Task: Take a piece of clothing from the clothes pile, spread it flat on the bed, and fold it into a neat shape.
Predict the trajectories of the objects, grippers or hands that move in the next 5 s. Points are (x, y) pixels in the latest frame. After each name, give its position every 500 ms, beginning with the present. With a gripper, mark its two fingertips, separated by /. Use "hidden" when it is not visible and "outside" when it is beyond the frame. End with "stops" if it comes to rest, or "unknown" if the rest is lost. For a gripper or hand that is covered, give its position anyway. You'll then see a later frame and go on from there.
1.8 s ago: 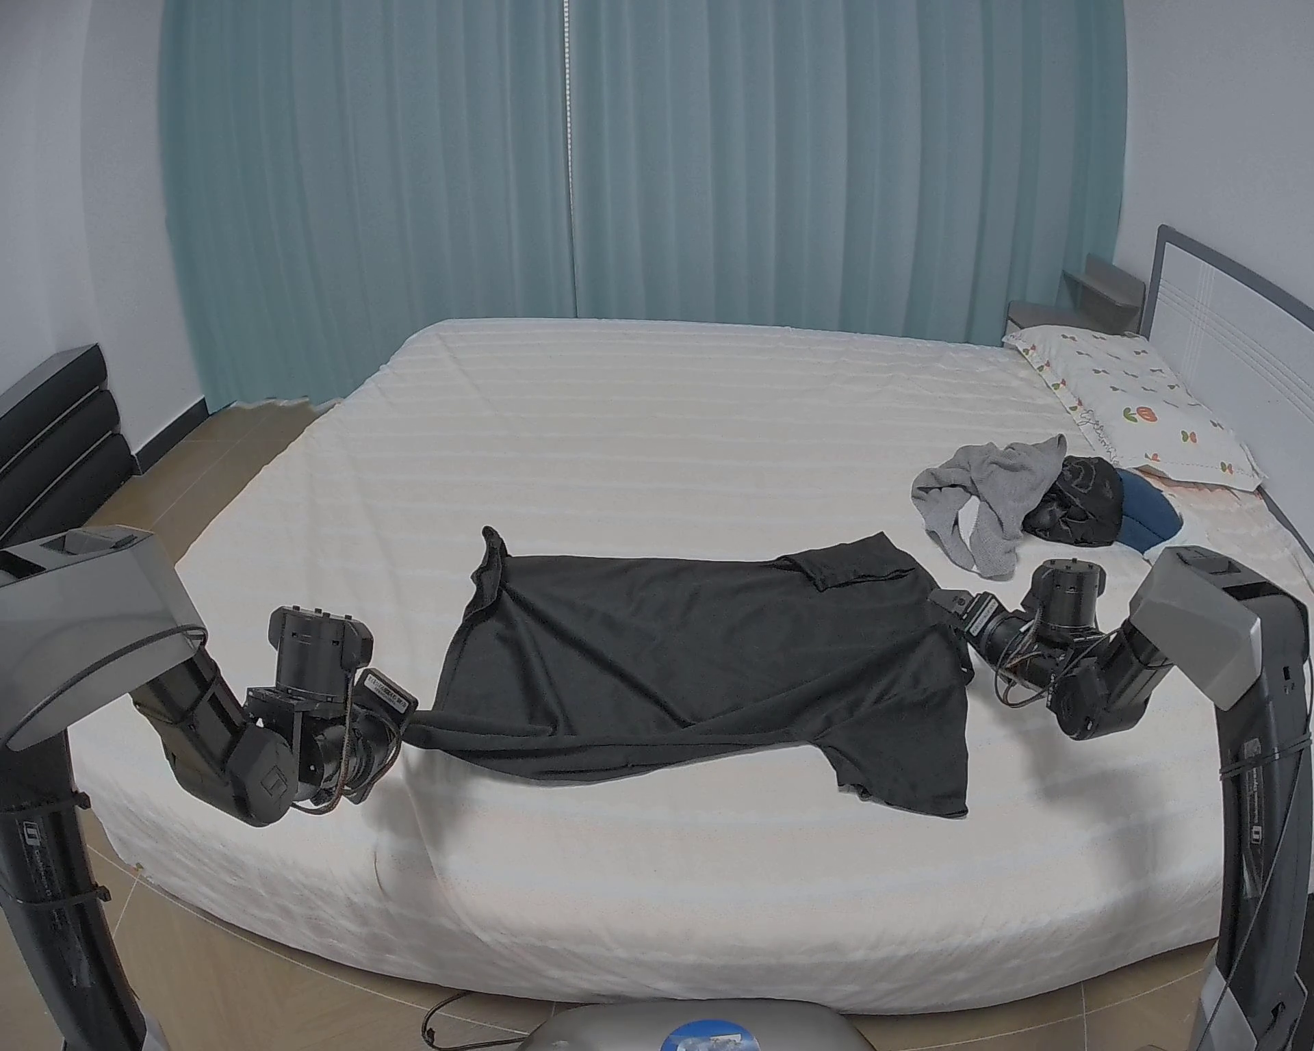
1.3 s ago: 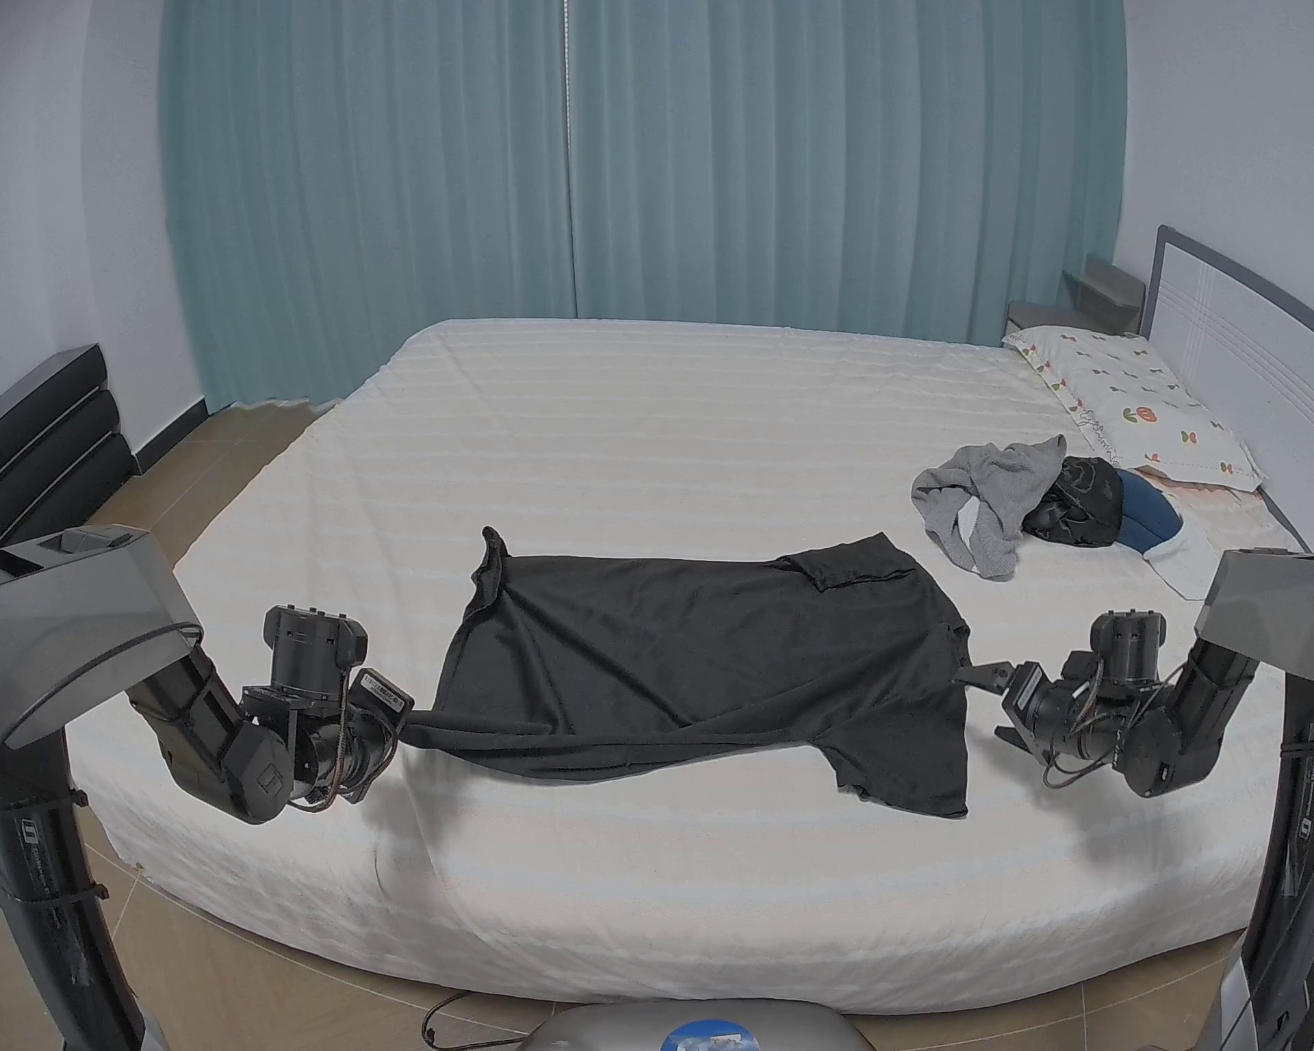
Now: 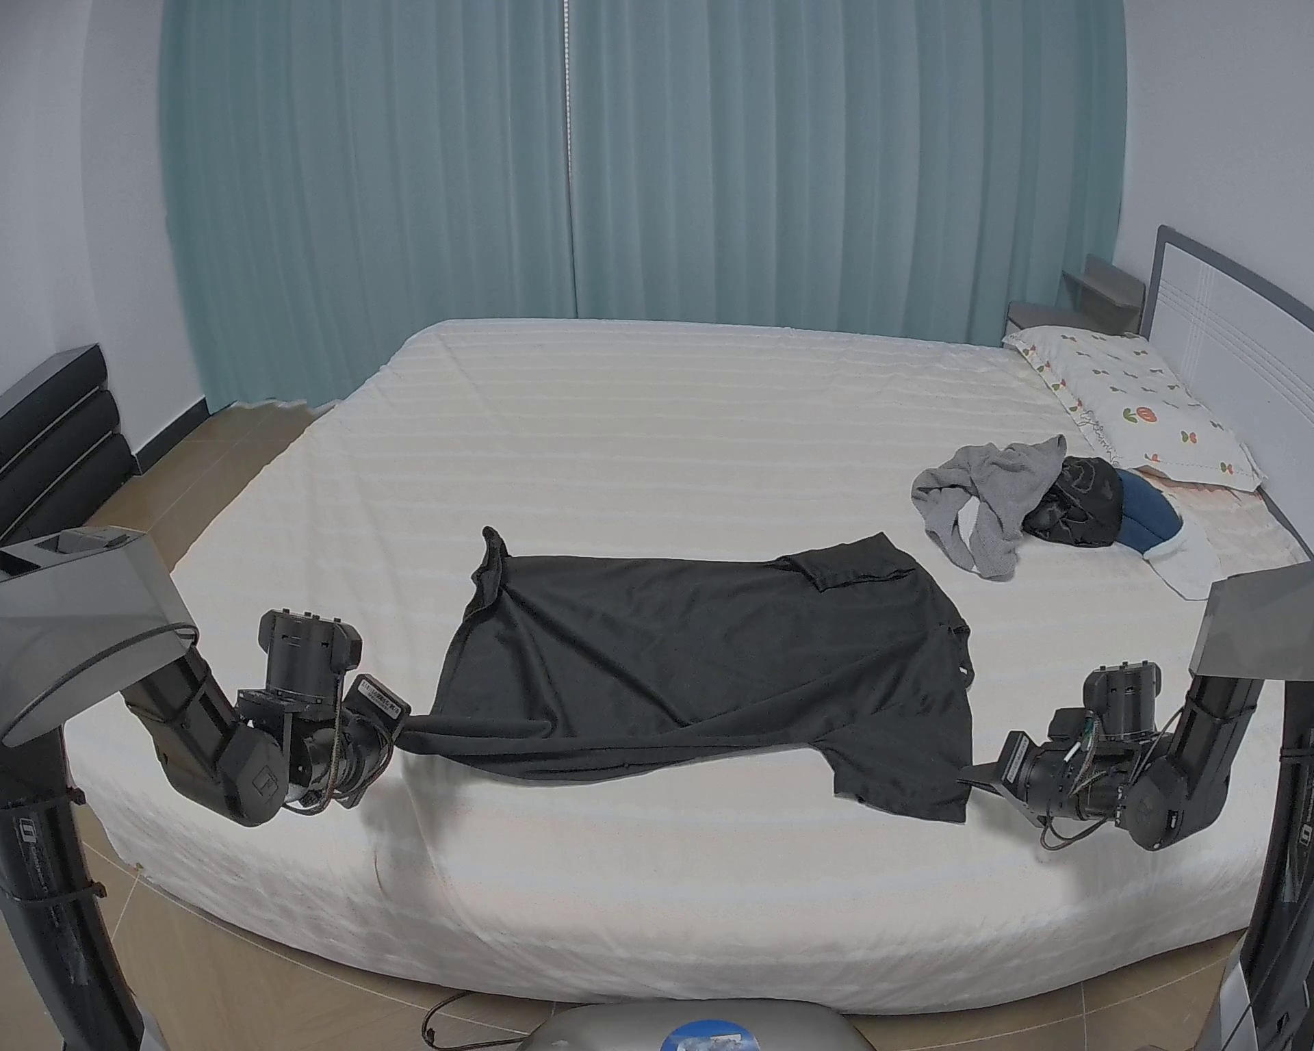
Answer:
black T-shirt: (719, 665) (717, 694) (718, 720) (720, 745) (721, 758) stops
robot's left gripper: (391, 735)/(394, 730) (383, 774)/(387, 770) (369, 835)/(374, 833) (363, 867)/(368, 865) (358, 876)/(364, 875) (347, 905)/(409, 893) (341, 893)/(430, 872) (347, 869)/(430, 832) (347, 867)/(429, 830) (347, 866)/(429, 829) (351, 837)/(429, 789)
robot's right gripper: (968, 766)/(970, 768) (1021, 818)/(1024, 820) (1041, 867)/(1044, 868) (1041, 946)/(1044, 947) (1046, 941)/(1049, 942) (1027, 940)/(1044, 939) (1004, 857)/(1060, 867) (997, 848)/(1031, 856) (1033, 868)/(1035, 869) (1036, 891)/(1043, 893) (1008, 821)/(1063, 835)

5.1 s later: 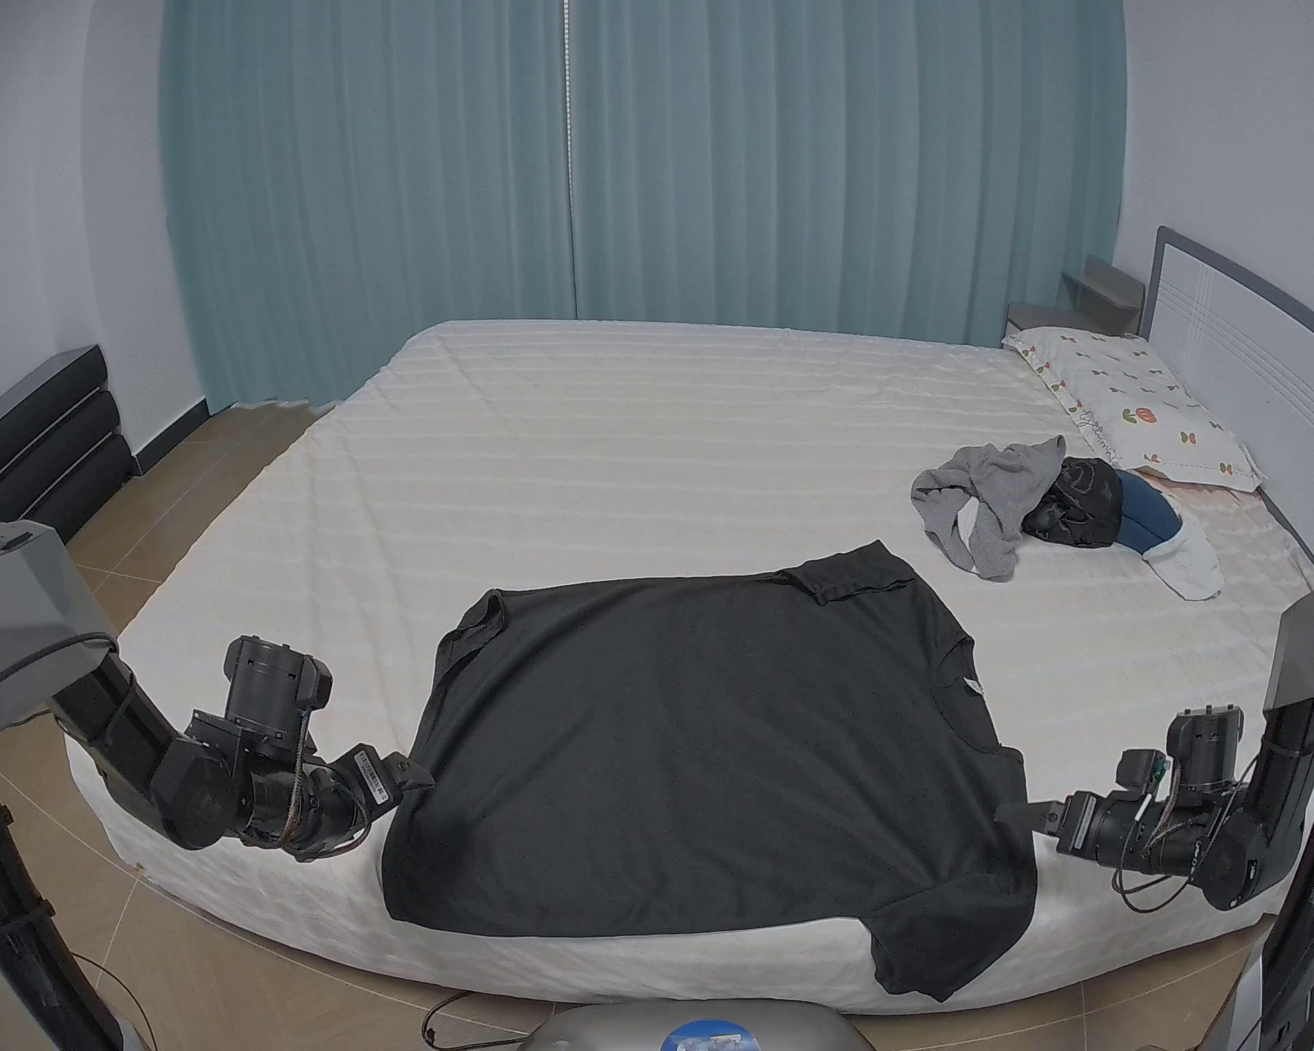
black T-shirt: (723, 764) (744, 775) (766, 786) (774, 808) (754, 822) (741, 823) (741, 823) (741, 823) (739, 821) (736, 818) (730, 812)
robot's left gripper: (352, 833)/(428, 782) (350, 819)/(421, 760) (357, 811)/(425, 747) (368, 815)/(434, 748) (382, 815)/(450, 750) (401, 715)/(465, 644) (423, 643)/(493, 592) (453, 646)/(529, 614) (479, 645)/(484, 644) (450, 604)/(454, 603) (439, 571)/(443, 569)
robot's right gripper: (1000, 798)/(1053, 818) (948, 709)/(988, 756) (945, 699)/(982, 750) (942, 700)/(980, 751) (942, 701)/(980, 753) (943, 701)/(978, 757) (940, 709)/(975, 765) (937, 715)/(973, 771) (937, 716)/(972, 771) (938, 663)/(973, 719) (913, 571)/(953, 630)

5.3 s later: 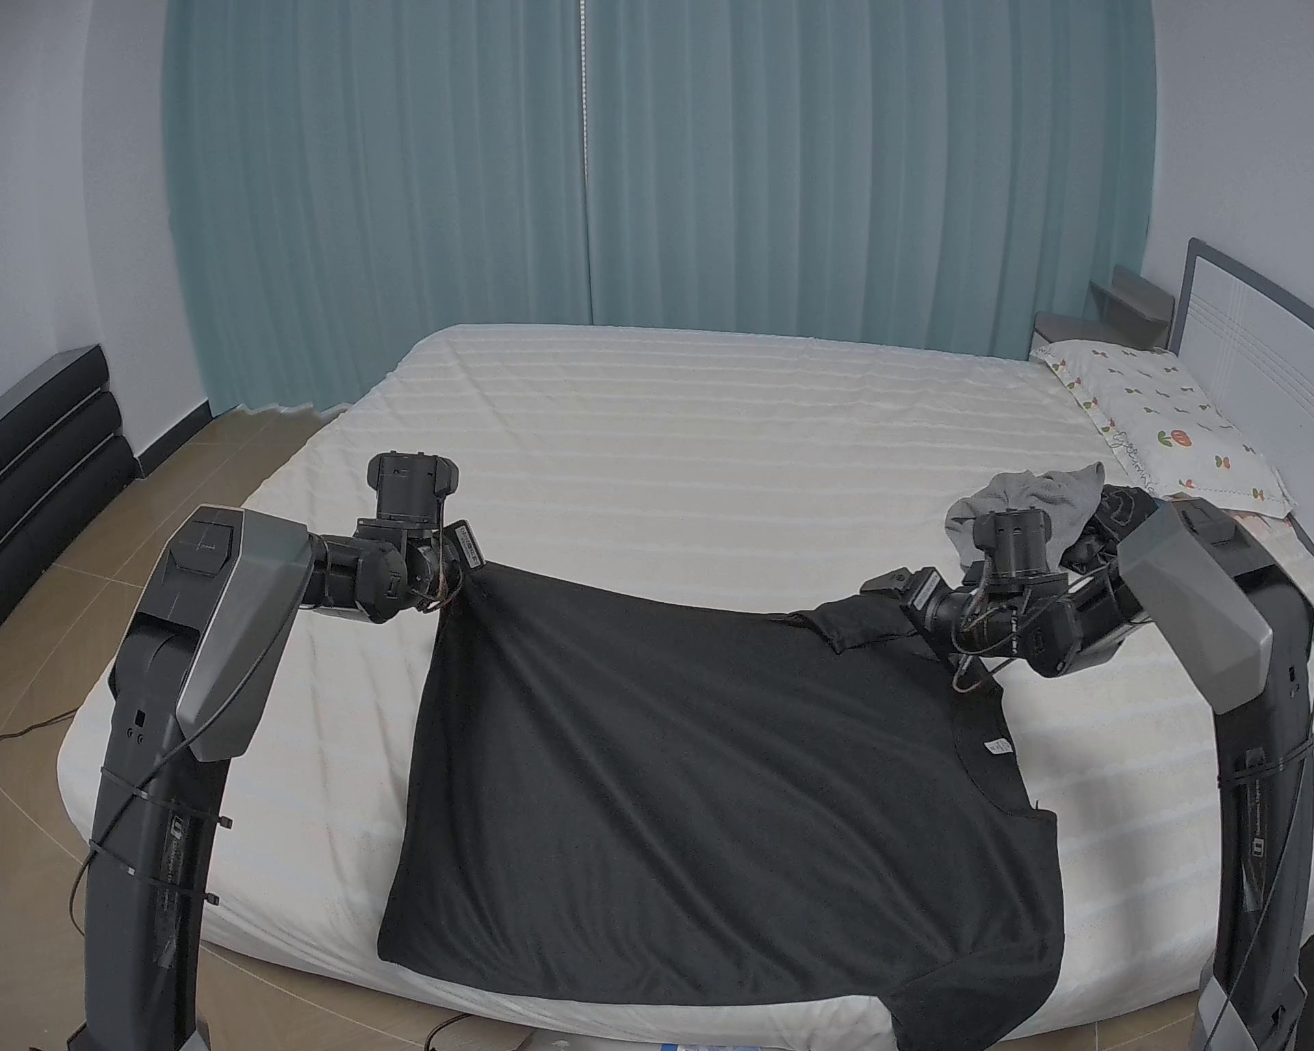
black T-shirt: (727, 807) (727, 807) (726, 800) (725, 794) (725, 790) (725, 790) (725, 785) (725, 773) stops
robot's left gripper: (438, 560)/(442, 558) (441, 562)/(445, 560) (441, 573)/(445, 571) (438, 578)/(443, 576) (433, 575)/(437, 573) (435, 579)/(439, 577) (433, 581)/(437, 580) (428, 569)/(432, 567) (432, 552)/(436, 550) (439, 566)/(443, 564) (422, 606)/(475, 583)
robot's right gripper: (863, 583)/(909, 640) (828, 575)/(877, 628) (838, 493)/(878, 538) (868, 516)/(913, 557) (898, 525)/(940, 569) (896, 552)/(938, 594) (924, 579)/(926, 582) (956, 545)/(958, 548) (980, 512)/(982, 515) (974, 518)/(976, 521) (953, 549)/(967, 564)

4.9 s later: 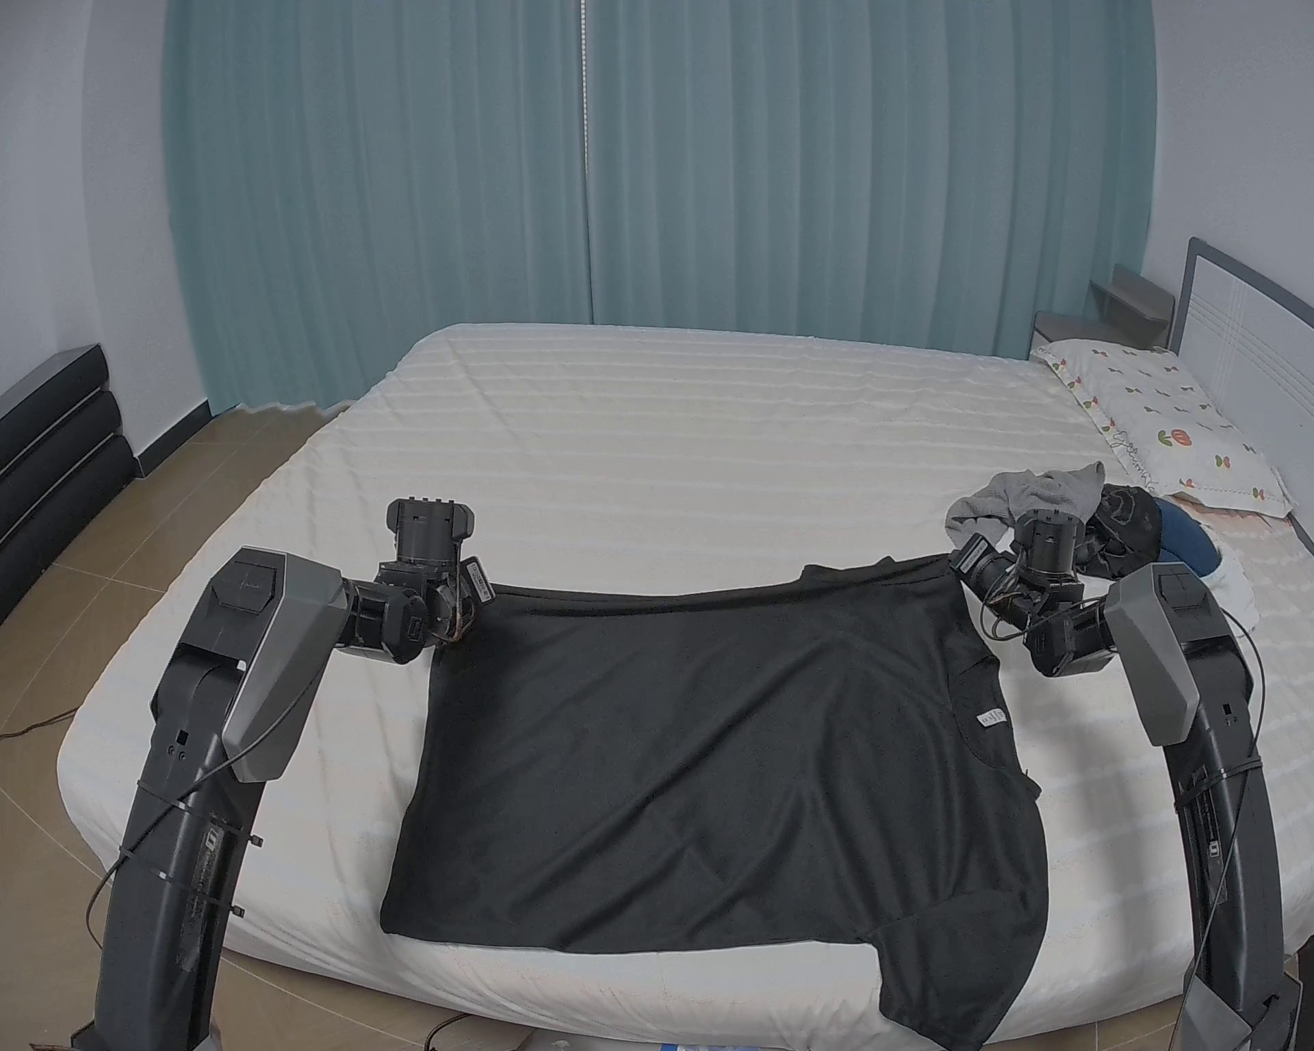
black T-shirt: (727, 772) (727, 772) (727, 772) (732, 739) (737, 706) stops
robot's left gripper: (436, 597)/(461, 586) (401, 612)/(472, 575) (375, 699)/(452, 653) (368, 804)/(441, 747) (385, 836)/(449, 772) (382, 836)/(444, 771) (382, 840)/(444, 777) (386, 836)/(450, 775) (421, 825)/(461, 792) (423, 820)/(427, 817) (400, 829)/(404, 826)
robot's right gripper: (959, 549)/(963, 553) (956, 547)/(997, 596) (980, 627)/(1022, 684) (990, 705)/(1036, 759) (981, 768)/(1034, 810) (988, 795)/(1017, 817) (1026, 824)/(1029, 826) (1041, 829)/(1044, 830) (1039, 826)/(1042, 828) (1038, 810)/(1042, 811) (1036, 801)/(1039, 802)

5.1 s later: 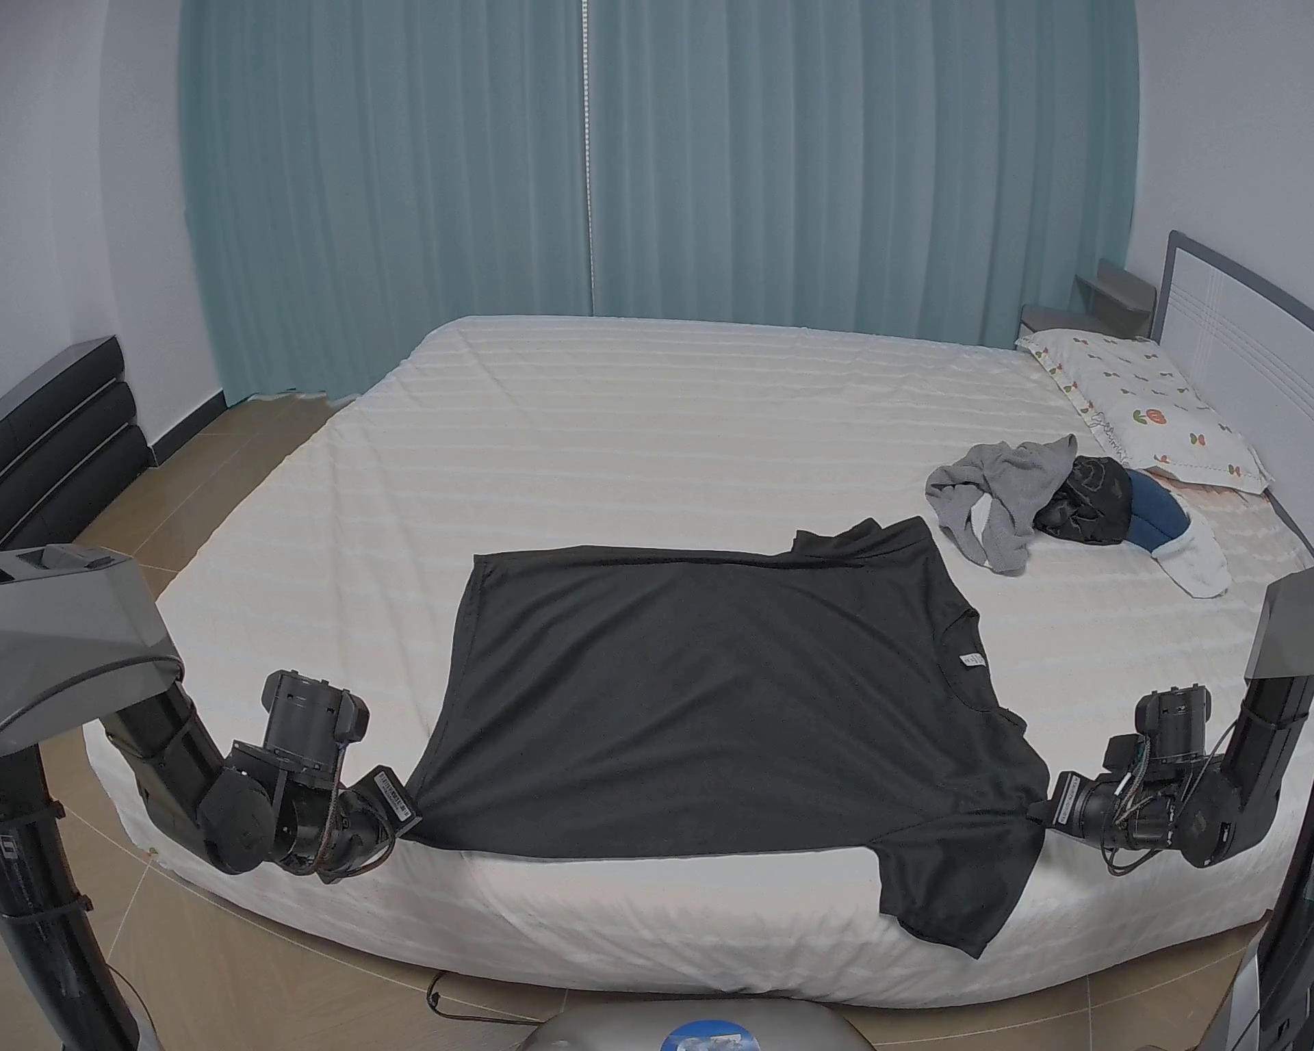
black T-shirt: (741, 708) (739, 706) (736, 705) (735, 706) (735, 706) (736, 706) (737, 708) (737, 715) (737, 733) (737, 752) (738, 768)
robot's left gripper: (397, 829)/(401, 826) (376, 829)/(379, 826) (389, 823)/(392, 820) (395, 829)/(399, 826) (394, 832)/(397, 829) (393, 832)/(397, 829) (381, 826)/(385, 823) (362, 838)/(366, 836) (353, 856)/(358, 854) (344, 890)/(349, 889) (354, 920)/(359, 919)
robot's right gripper: (1035, 802)/(1039, 804) (1036, 774)/(1039, 776) (990, 746)/(1026, 761) (991, 775)/(1041, 797) (977, 809)/(1025, 830) (995, 819)/(1002, 823) (1018, 830)/(1021, 831) (1034, 856)/(1037, 857) (1035, 905)/(1037, 905) (1042, 917)/(1045, 917) (1060, 925)/(1063, 924)

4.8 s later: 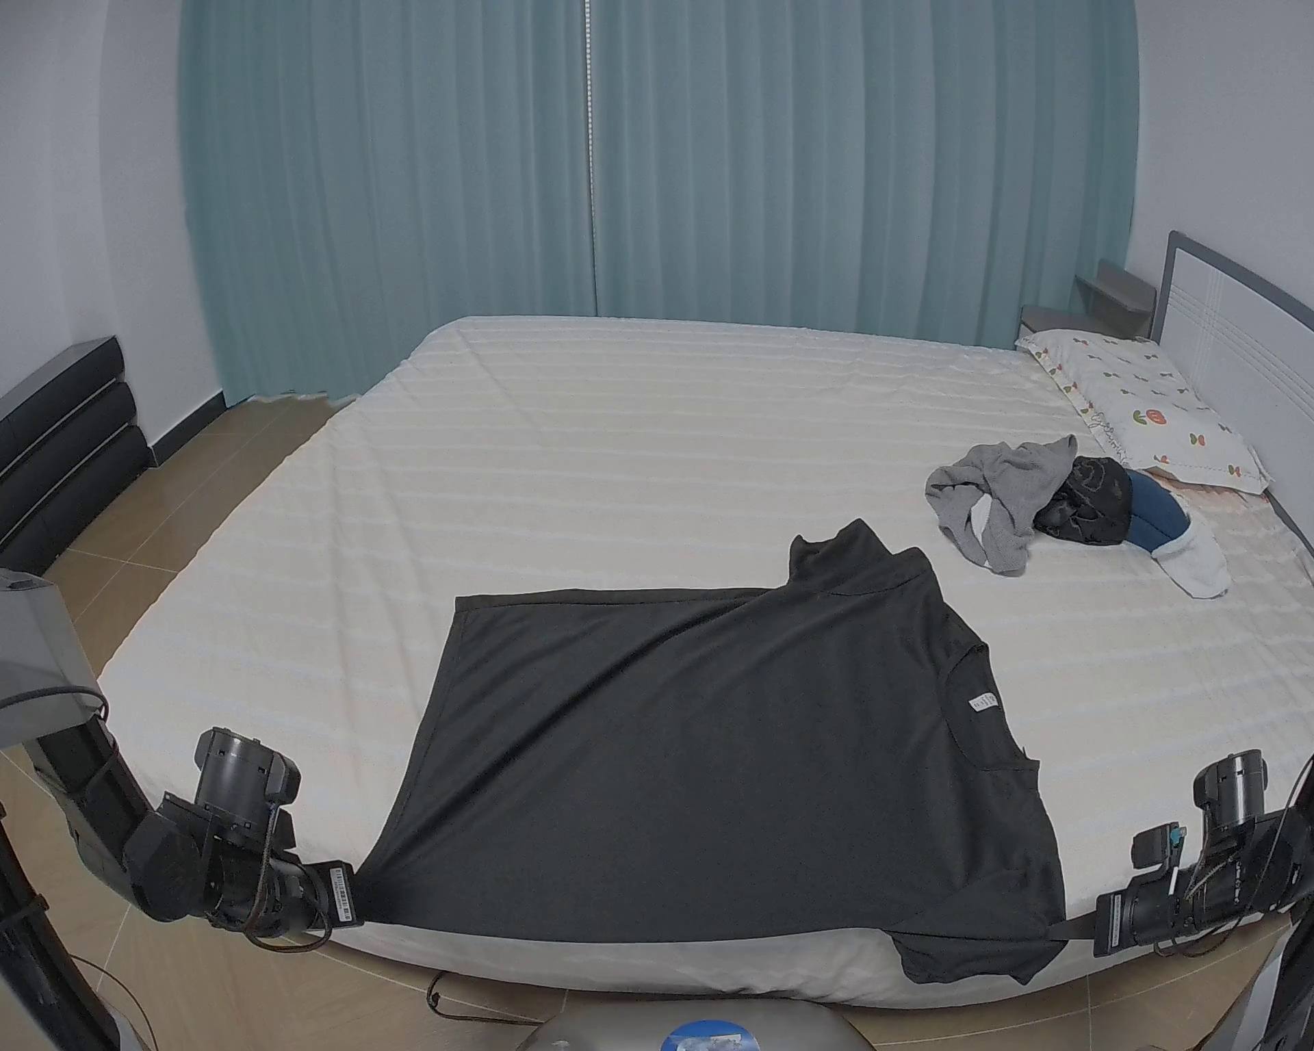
black T-shirt: (737, 764) (739, 774) (739, 778) (741, 745) (738, 736) stops
robot's left gripper: (344, 910)/(349, 909) (350, 924)/(356, 924) (345, 917)/(350, 917) (345, 823)/(350, 821) (363, 776)/(368, 774) (366, 781)/(370, 779) (367, 783)/(371, 781) (387, 754)/(392, 752) (388, 762)/(425, 740) (365, 770)/(436, 719) (371, 782)/(432, 714)
robot's right gripper: (1053, 924)/(1057, 923) (1062, 932)/(1065, 931) (1068, 919)/(1071, 918) (1071, 835)/(1074, 835) (1045, 776)/(1049, 776) (1035, 751)/(1038, 751) (1044, 746)/(1047, 746) (1021, 734)/(1024, 734) (993, 740)/(1018, 746) (984, 715)/(1033, 751) (993, 705)/(1031, 757)

